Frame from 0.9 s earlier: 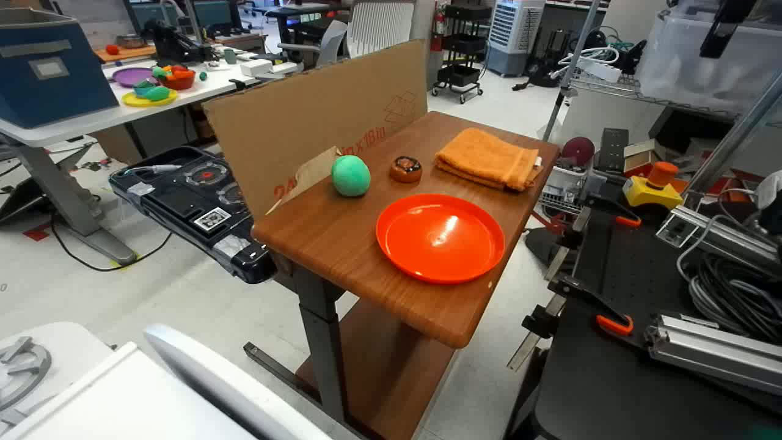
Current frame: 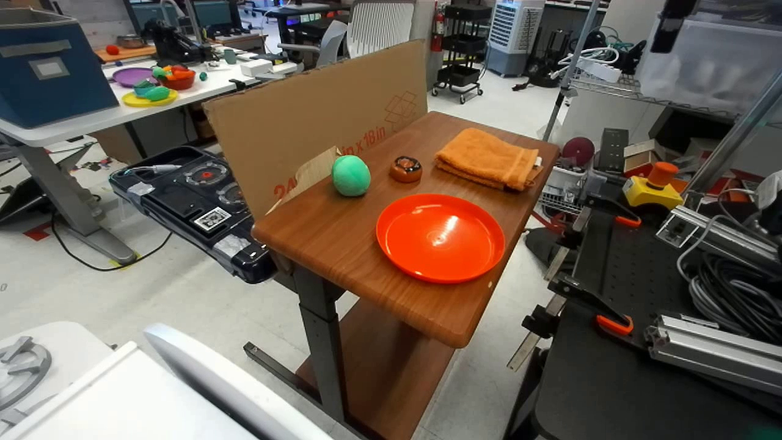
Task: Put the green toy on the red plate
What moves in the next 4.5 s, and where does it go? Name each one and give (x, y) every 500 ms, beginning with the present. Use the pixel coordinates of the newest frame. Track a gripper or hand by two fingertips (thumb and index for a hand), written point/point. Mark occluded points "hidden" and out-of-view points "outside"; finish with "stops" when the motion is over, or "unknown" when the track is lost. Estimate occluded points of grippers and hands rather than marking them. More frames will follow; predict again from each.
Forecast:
green plush ball: (351, 176) (351, 176) (351, 176) (351, 176) (351, 177) (350, 178) (362, 184) (395, 196) (429, 208) (447, 214)
robot gripper: (660, 50)/(668, 44) outside (407, 110)/(437, 94) (352, 139)/(387, 122) (343, 166)/(370, 151) (341, 180)/(358, 167) (359, 184)/(367, 173) (394, 196)/(399, 183) (429, 208)/(431, 194) (447, 214)/(448, 199)
human hand: outside (777, 124)/(767, 129) (768, 140)/(753, 146) (750, 163)/(734, 172) (747, 174)/(733, 188) (745, 180)/(732, 197) outside outside outside outside

